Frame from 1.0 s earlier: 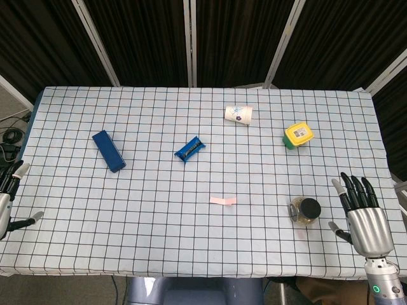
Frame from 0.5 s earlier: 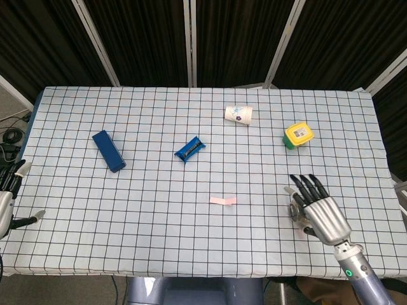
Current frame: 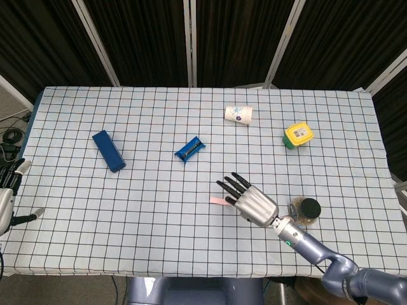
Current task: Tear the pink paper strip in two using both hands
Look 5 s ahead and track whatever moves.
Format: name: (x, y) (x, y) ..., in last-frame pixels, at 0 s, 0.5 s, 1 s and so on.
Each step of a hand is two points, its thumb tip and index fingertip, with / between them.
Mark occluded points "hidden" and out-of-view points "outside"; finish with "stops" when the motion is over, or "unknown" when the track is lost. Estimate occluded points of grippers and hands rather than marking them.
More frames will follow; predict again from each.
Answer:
pink paper strip piece: (218, 201) (218, 201) (218, 201) (218, 201) (218, 202) (201, 209) (203, 198) (197, 189) (192, 192) (189, 196) (190, 199)
pink paper strip piece: (229, 201) (229, 201) (229, 201) (229, 201) (223, 207) (207, 207) (208, 194) (204, 187) (198, 190) (195, 194) (195, 194)
left robot hand: (44, 208)/(30, 161) (43, 208)/(29, 161) (43, 208)/(30, 161) (43, 208)/(30, 161) (50, 210)/(39, 163) (92, 205)/(89, 156) (140, 202)/(142, 179) (168, 205)/(169, 186) (181, 206)/(181, 187) (185, 207)/(184, 189) (186, 203)/(182, 194)
right robot hand: (240, 214)/(231, 206) (233, 209)/(226, 205) (232, 208)/(226, 205) (231, 205)/(228, 204) (226, 205)/(224, 204) (212, 201)/(211, 203) (211, 189)/(209, 189) (209, 185)/(207, 186) (203, 187)/(202, 187) (199, 190)/(198, 191) (199, 191)/(198, 191)

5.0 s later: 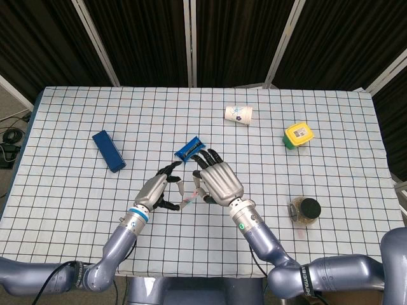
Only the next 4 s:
pink paper strip piece: (190, 199) (189, 199) (189, 198) (189, 198) (188, 197) (185, 194) (174, 190) (163, 186) (167, 184)
pink paper strip piece: (195, 194) (195, 194) (195, 194) (194, 195) (194, 194) (194, 192) (203, 187) (214, 189) (217, 198)
left robot hand: (186, 203)/(182, 194) (186, 203)/(182, 197) (188, 207)/(184, 198) (187, 204)/(184, 200) (184, 200)/(180, 201) (180, 198)/(175, 200) (168, 196)/(163, 198) (149, 191)/(144, 183) (131, 187)/(123, 152)
right robot hand: (199, 191)/(198, 191) (199, 190)/(198, 191) (196, 191)/(196, 192) (195, 192)/(195, 193) (196, 192)/(195, 193) (199, 190)/(198, 191) (208, 185)/(207, 186) (226, 184)/(222, 174) (249, 190)/(237, 156)

